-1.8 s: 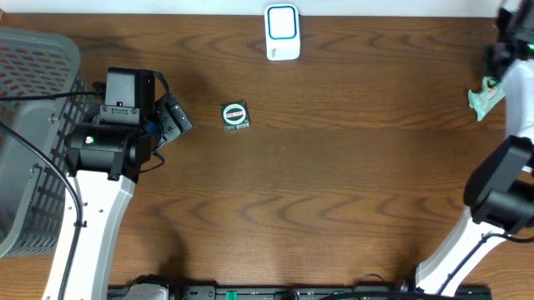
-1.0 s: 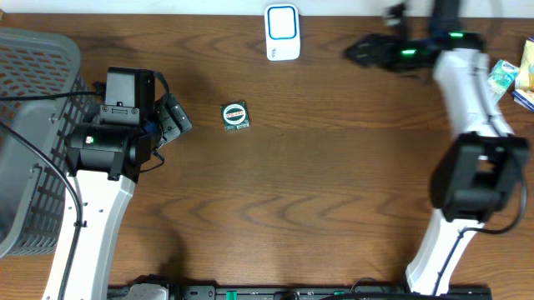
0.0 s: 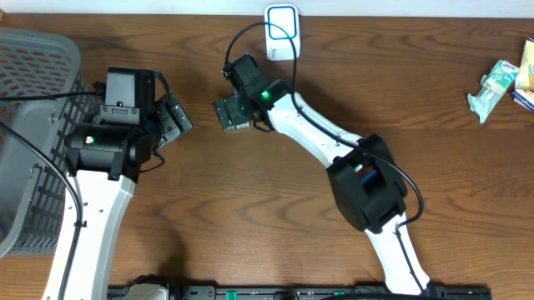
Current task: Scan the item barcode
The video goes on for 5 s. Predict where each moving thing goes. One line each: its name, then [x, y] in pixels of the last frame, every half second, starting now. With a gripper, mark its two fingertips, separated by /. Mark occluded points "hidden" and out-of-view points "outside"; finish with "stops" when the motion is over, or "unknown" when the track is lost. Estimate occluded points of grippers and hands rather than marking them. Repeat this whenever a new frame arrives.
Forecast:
small dark green box with round white label: [235, 116] hidden hidden hidden hidden [275, 88] [271, 123] stops
robot's right gripper: [220, 114]/[253, 102] [222, 120]/[252, 108] [227, 117]/[247, 108] [230, 117]/[246, 107] [249, 82]/[271, 79] [278, 48]/[286, 68] [280, 79]/[304, 96] [262, 114]/[292, 121] [257, 118]/[286, 116] [257, 121]/[286, 120] [260, 123]/[284, 123]

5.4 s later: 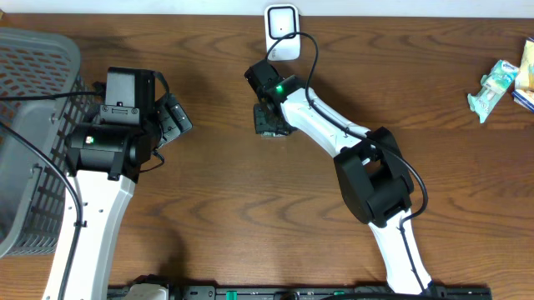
small dark green box with round white label: [274, 123] [275, 116] [278, 73] [277, 56] hidden hidden hidden hidden hidden hidden hidden
robot's right gripper: [262, 126]/[282, 125] [263, 114]/[282, 116] [274, 55]/[279, 73] [271, 44]/[277, 62] outside/[300, 4] [282, 4]/[301, 7] [301, 10]/[320, 14] [462, 46]/[482, 58] [478, 66]/[515, 88] [462, 62]/[503, 91] [367, 135]/[412, 144]

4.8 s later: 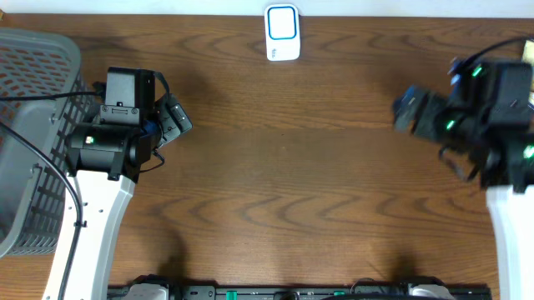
robot's left gripper: [133, 132]/[176, 113] [133, 132]/[176, 113] [133, 132]/[176, 113] [133, 132]/[176, 113] [133, 132]/[176, 113] [133, 132]/[176, 113] [133, 132]/[176, 113] [133, 132]/[176, 113] [148, 133]/[192, 127] [153, 163]/[197, 171] [148, 161]/[195, 169]
robot's right gripper: [392, 107]/[437, 122] [363, 139]/[408, 147] [364, 142]/[409, 144] [364, 176]/[408, 163] [371, 175]/[415, 168] [380, 171]/[426, 168] stops

